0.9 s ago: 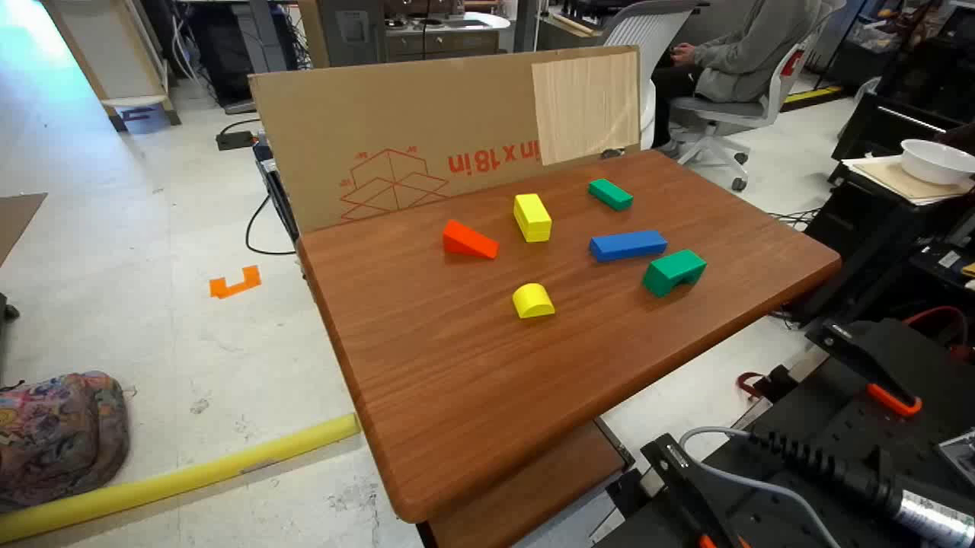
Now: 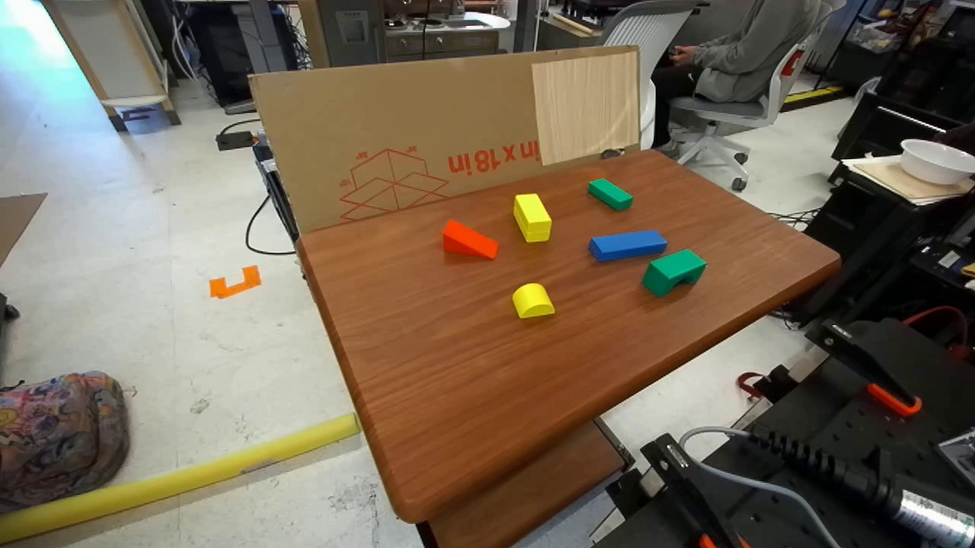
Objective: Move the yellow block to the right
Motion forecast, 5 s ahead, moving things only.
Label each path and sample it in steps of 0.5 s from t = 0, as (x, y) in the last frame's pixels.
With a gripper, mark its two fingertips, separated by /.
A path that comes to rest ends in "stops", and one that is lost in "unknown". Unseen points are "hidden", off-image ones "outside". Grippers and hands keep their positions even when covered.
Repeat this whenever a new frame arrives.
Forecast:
yellow half-cylinder block: (533, 300) (533, 300) (533, 300) (533, 300) (532, 298) (530, 292) (528, 287) (526, 282) (532, 307) (562, 286) (603, 255)
gripper: outside outside (675, 130)/(642, 170) (603, 268)/(595, 325) (558, 248)/(569, 304) (520, 262)/(540, 315) (517, 274)/(531, 307) (520, 276)/(527, 295) (529, 297)/(524, 319) (559, 279)/(542, 298) (655, 230)/(634, 237)

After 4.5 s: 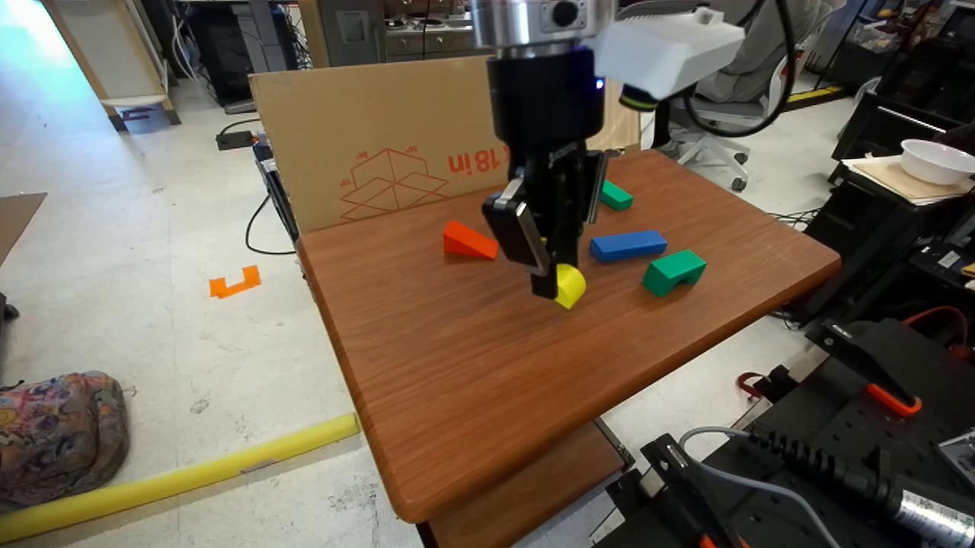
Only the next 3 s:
yellow half-cylinder block: (564, 285) (606, 253) (649, 221) (682, 199) (682, 214) stops
gripper: (565, 275)/(548, 293) (660, 227)/(638, 233) (693, 198)/(670, 197) (689, 198)/(668, 196) (691, 214)/(671, 217) (695, 197)/(652, 209) (677, 159)/(619, 175)

